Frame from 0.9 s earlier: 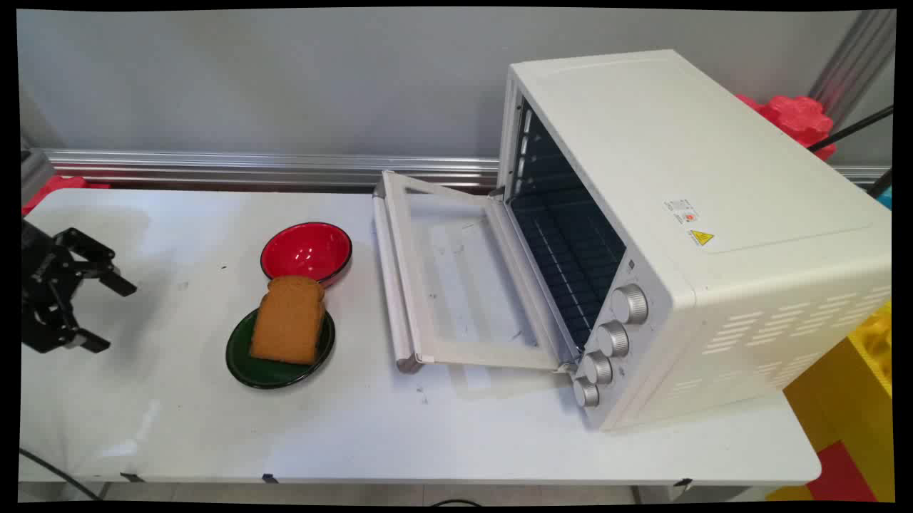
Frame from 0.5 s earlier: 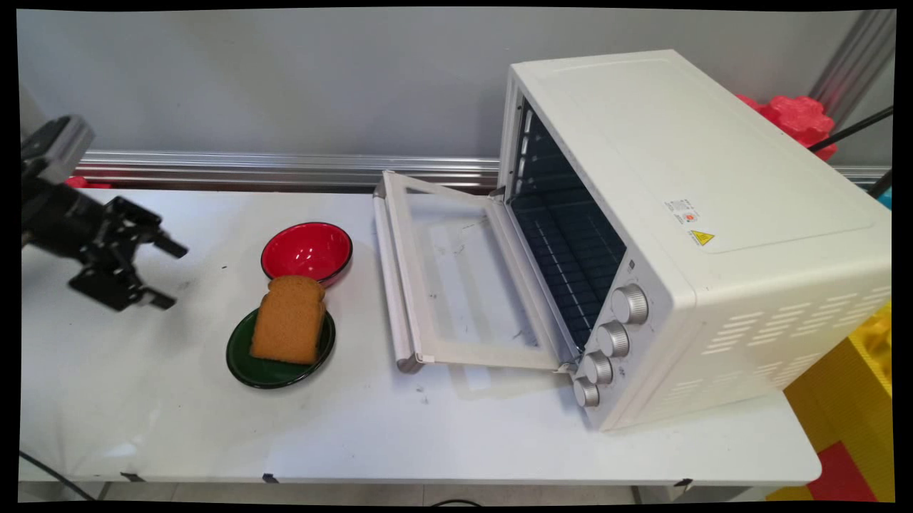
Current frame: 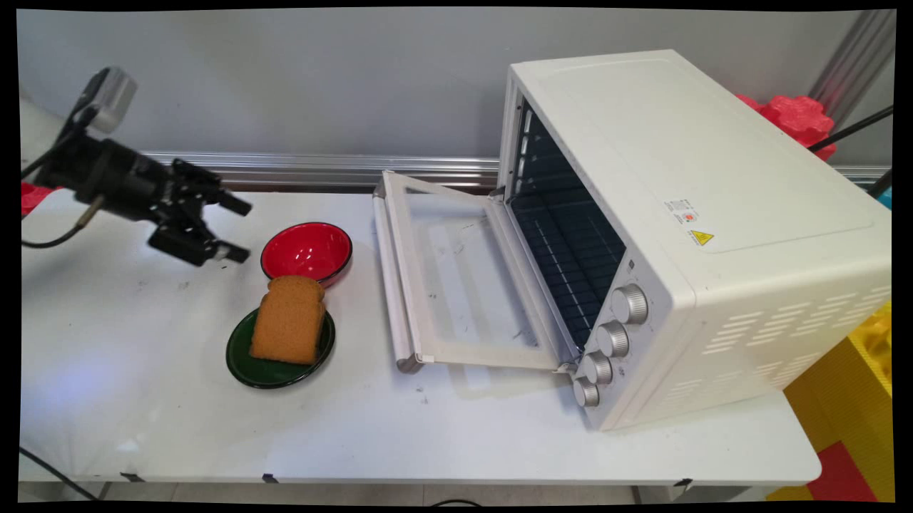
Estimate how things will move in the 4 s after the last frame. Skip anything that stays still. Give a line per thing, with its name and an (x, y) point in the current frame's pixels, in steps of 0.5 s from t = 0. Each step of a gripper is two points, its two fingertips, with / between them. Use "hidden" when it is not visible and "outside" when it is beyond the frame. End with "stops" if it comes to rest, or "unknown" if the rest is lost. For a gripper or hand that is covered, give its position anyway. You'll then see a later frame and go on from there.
white-framed glass oven door: (461, 274) (461, 274) (461, 274) (461, 274) (461, 274) (461, 274) (467, 264) (480, 249) (491, 239)
black robot gripper: (250, 209)/(247, 256) (295, 227)/(294, 265) (317, 247)/(315, 266) (339, 268)/(336, 274) (367, 283)/(364, 289) (388, 283)/(386, 289) (409, 266)/(407, 272) (433, 238)/(430, 244) (448, 218)/(445, 224)

